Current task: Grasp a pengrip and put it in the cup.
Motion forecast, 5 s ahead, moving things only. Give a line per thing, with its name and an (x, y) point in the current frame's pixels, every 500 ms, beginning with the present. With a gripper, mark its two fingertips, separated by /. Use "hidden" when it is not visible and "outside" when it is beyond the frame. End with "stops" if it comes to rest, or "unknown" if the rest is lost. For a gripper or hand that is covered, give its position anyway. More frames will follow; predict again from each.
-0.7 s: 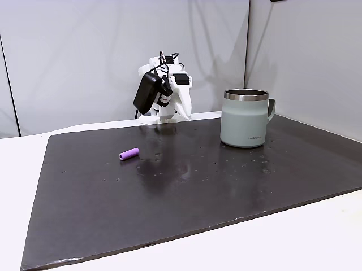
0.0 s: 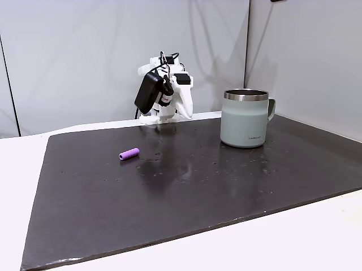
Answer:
purple pen grip: (129, 154) (129, 154) (129, 154) (129, 154) (129, 154) (129, 154) (129, 154) (135, 145) (143, 134) (157, 120) (197, 97)
robot gripper: (191, 119)/(189, 119) (175, 122)/(174, 122) (159, 126)/(159, 125) (151, 131)/(151, 130) (147, 136)/(146, 134) (139, 136)/(136, 135) (131, 146)/(125, 142) (136, 141)/(130, 138) (144, 133)/(139, 131) (159, 122)/(154, 120) (199, 98)/(193, 97)

